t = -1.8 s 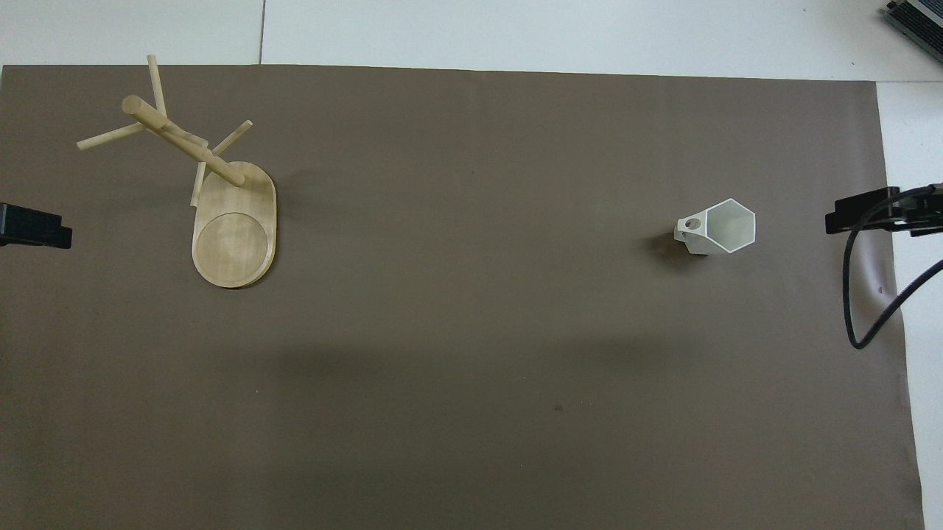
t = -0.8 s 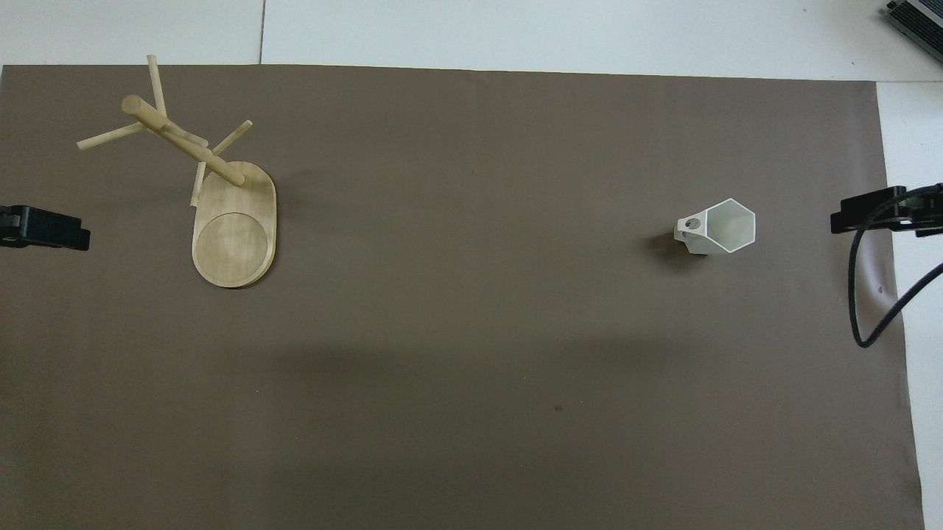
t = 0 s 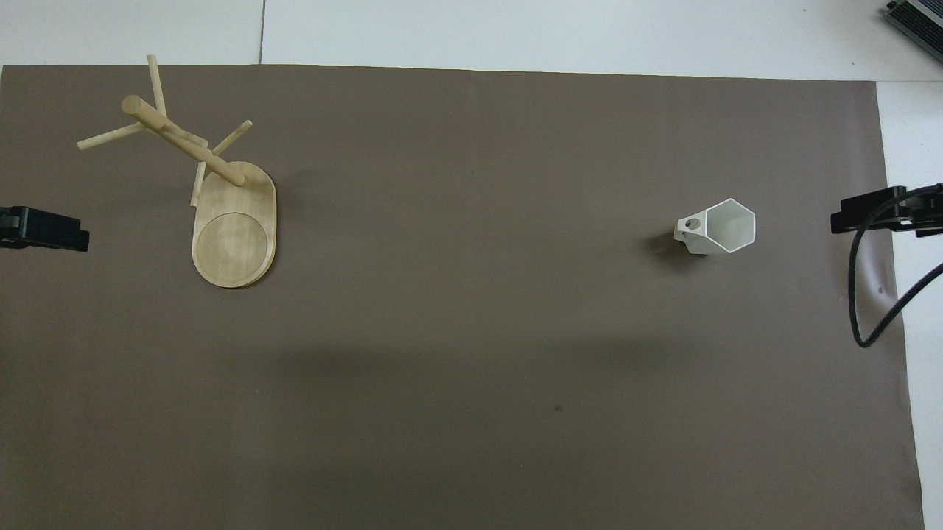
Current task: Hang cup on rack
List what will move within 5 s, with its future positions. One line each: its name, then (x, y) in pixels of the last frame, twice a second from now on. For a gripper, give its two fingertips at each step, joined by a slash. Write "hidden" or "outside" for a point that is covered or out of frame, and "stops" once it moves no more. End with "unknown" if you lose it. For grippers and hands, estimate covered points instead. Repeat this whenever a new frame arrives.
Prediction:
robot's left gripper: (76, 240)/outside (86, 241)/outside (84, 241)/outside (85, 242)/outside (87, 243)/(1, 239) (94, 251)/(9, 248) (93, 253)/(7, 250) (97, 254)/(12, 253) (100, 257)/(15, 256) (105, 259)/(22, 258) (106, 260)/(22, 260)
robot's right gripper: (917, 227)/(838, 224) (917, 227)/(837, 224) (916, 227)/(837, 224) (916, 227)/(837, 224) (916, 227)/(837, 224) (912, 213)/(834, 210) (898, 207)/(822, 204) (893, 205)/(818, 202) (854, 213)/(786, 210) (821, 213)/(758, 210) (793, 209)/(735, 206)

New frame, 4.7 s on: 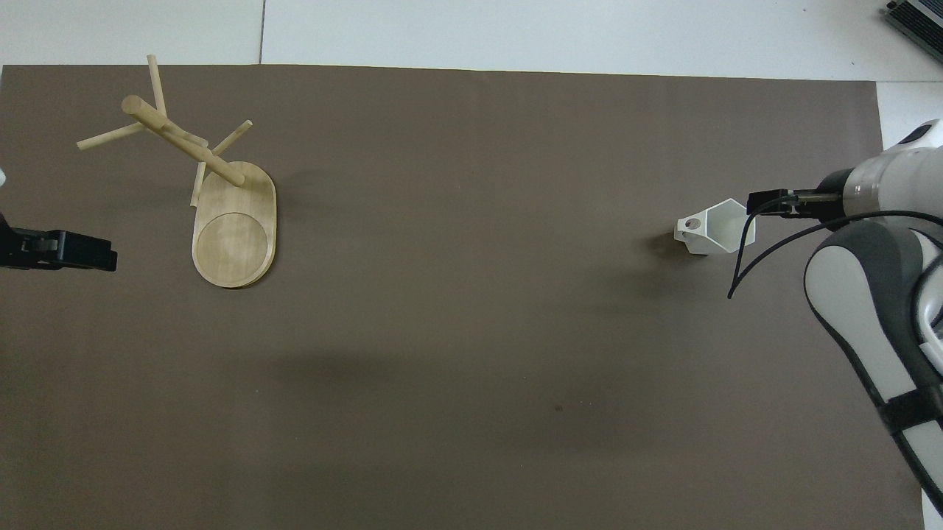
white hexagonal cup: (718, 228) (718, 228) (718, 228) (717, 227) (716, 225) (716, 225) (715, 209) (715, 209) (718, 205) (727, 199) (754, 198)
robot's left gripper: (106, 261)/(23, 260) (105, 260)/(22, 260) (106, 260)/(23, 260) (106, 260)/(23, 260) (106, 261)/(24, 260) (107, 262)/(25, 261) (107, 262)/(25, 261) (108, 262)/(25, 262) (109, 279)/(25, 295) (105, 287)/(20, 304) (111, 292)/(27, 309)
robot's right gripper: (809, 210)/(749, 206) (789, 207)/(732, 204) (782, 209)/(727, 209) (769, 210)/(716, 210) (766, 211)/(713, 211) (754, 211)/(719, 211) (736, 210)/(733, 211) (736, 211)/(734, 211) (740, 209)/(738, 209) (756, 198)/(754, 198) (786, 193)/(784, 194)

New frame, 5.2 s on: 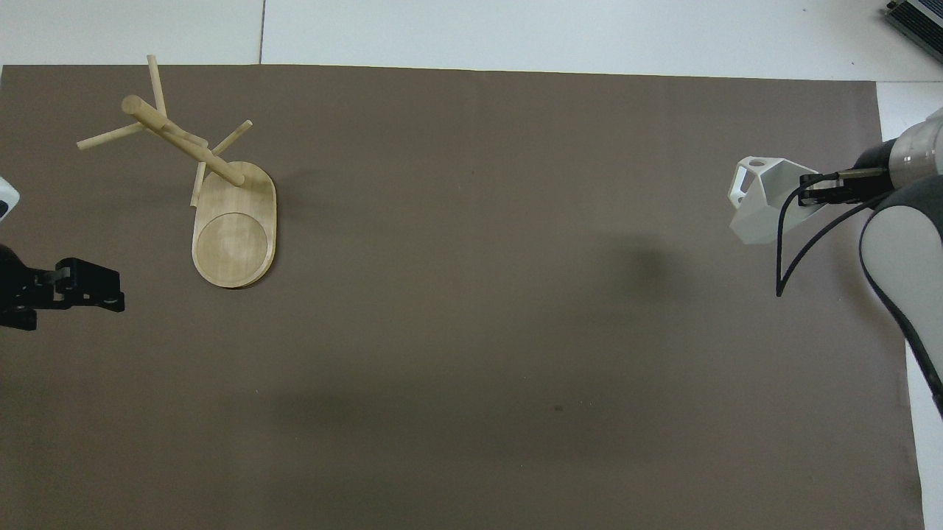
white hexagonal cup: (772, 199) (790, 206) (777, 230) (734, 243) (653, 268) (551, 286) (487, 276) (438, 258) (393, 246) (364, 240) (362, 241)
robot's left gripper: (114, 303)/(29, 322) (138, 317)/(59, 358) (163, 328)/(86, 373) (188, 320)/(128, 388) (215, 297)/(178, 379) (249, 272)/(231, 352) (251, 250)/(242, 324) (309, 264)/(296, 337) (323, 258)/(314, 329) (297, 242)/(292, 311) (281, 228)/(280, 296)
robot's right gripper: (807, 198)/(804, 198) (839, 215)/(835, 215) (856, 232)/(852, 232) (786, 238)/(783, 238) (688, 256)/(685, 256) (590, 279)/(587, 280) (524, 266)/(521, 267) (463, 256)/(460, 256) (418, 247)/(415, 247) (403, 248)/(399, 248) (401, 249)/(398, 249)

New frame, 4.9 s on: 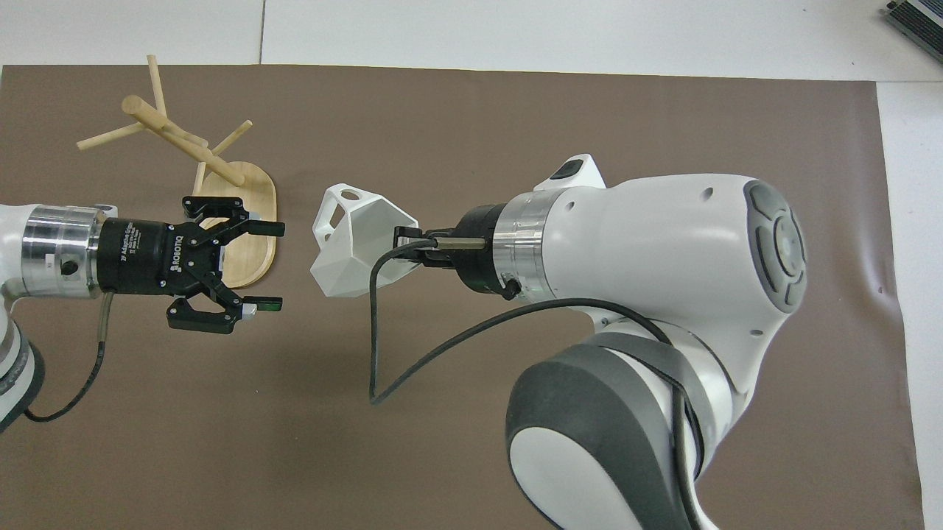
white hexagonal cup: (362, 241) (362, 241) (362, 240) (344, 227) (332, 223) (336, 229) (345, 244) (350, 255) (351, 264) stops
robot's left gripper: (281, 230)/(279, 298) (285, 229)/(283, 297) (283, 228)/(282, 295) (261, 222)/(260, 289) (258, 220)/(257, 288) (258, 221)/(257, 289) (259, 222)/(257, 290) (262, 222)/(260, 290) (287, 243)/(279, 318) (291, 244)/(293, 319) (316, 237)/(321, 312)
robot's right gripper: (401, 249)/(398, 249) (401, 249)/(398, 249) (399, 241)/(396, 241) (377, 231)/(374, 231) (368, 232)/(366, 231) (371, 235)/(369, 234) (379, 233)/(377, 234) (381, 234)/(379, 237) (379, 240)/(376, 243) (376, 239)/(374, 242) (362, 248)/(360, 250)

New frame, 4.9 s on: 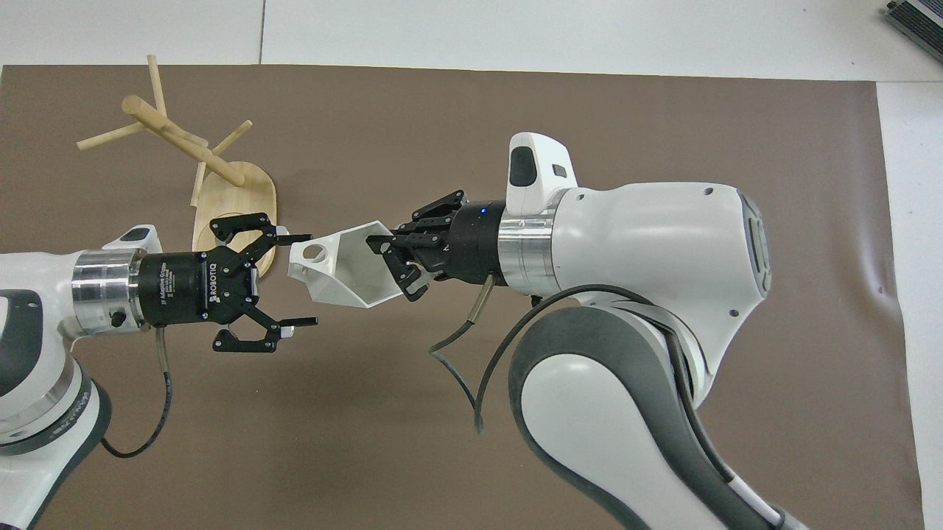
white hexagonal cup: (346, 265) (333, 270) (327, 273) (327, 274) (327, 276) (311, 289) (295, 304) (272, 312) (251, 265) (254, 230) (239, 175)
robot's left gripper: (316, 237)/(321, 312) (318, 240)/(322, 316) (314, 246)/(316, 325) (316, 253)/(318, 313) (316, 258)/(318, 317) (295, 263)/(295, 321) (273, 282)/(270, 338) (247, 291)/(245, 342) (224, 232)/(243, 274) (226, 200)/(256, 234) (200, 180)/(236, 206)
robot's right gripper: (363, 248)/(361, 251) (357, 247)/(355, 250) (357, 247)/(355, 250) (356, 249)/(354, 252) (360, 242)/(347, 257) (385, 223)/(337, 273) (387, 225)/(334, 270) (395, 235)/(333, 259) (430, 245)/(364, 250) (551, 251)/(484, 266) (636, 234)/(571, 259)

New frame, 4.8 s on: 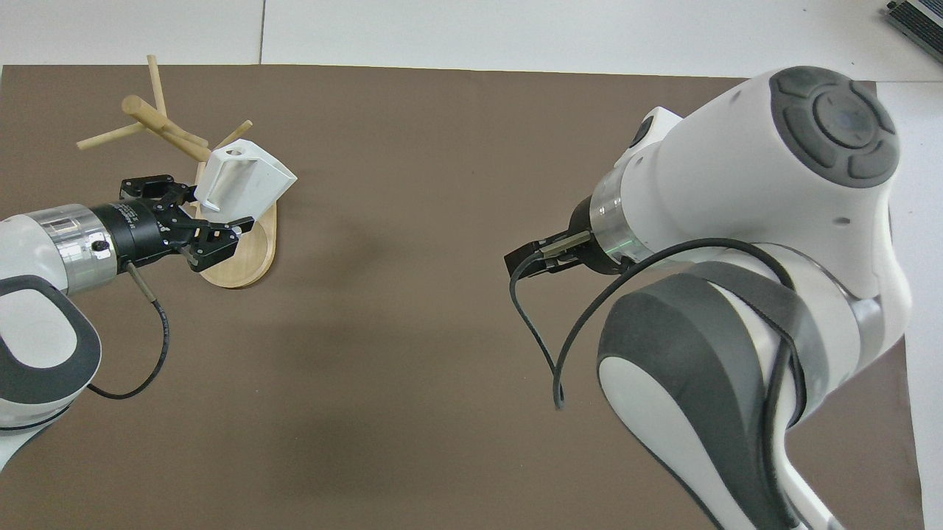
white hexagonal cup: (245, 181) (231, 166) (233, 163) (233, 160) (222, 156) (211, 152) stops
robot's left gripper: (207, 185)/(242, 214) (210, 178)/(248, 202) (204, 176)/(243, 197) (199, 175)/(238, 194) (182, 169)/(222, 184) (182, 170)/(222, 183) (165, 168)/(220, 186) (119, 181)/(173, 211) (92, 176)/(131, 233) (88, 171)/(93, 239) (84, 185)/(56, 244)
robot's right gripper: (602, 244)/(535, 266) (676, 224)/(611, 257) (752, 215)/(683, 238) (826, 216)/(754, 229) (853, 221)/(780, 228) (865, 227)/(793, 232) (859, 248)/(789, 252) (848, 264)/(780, 267) (854, 258)/(785, 261) (880, 233)/(806, 235) (904, 202)/(826, 205)

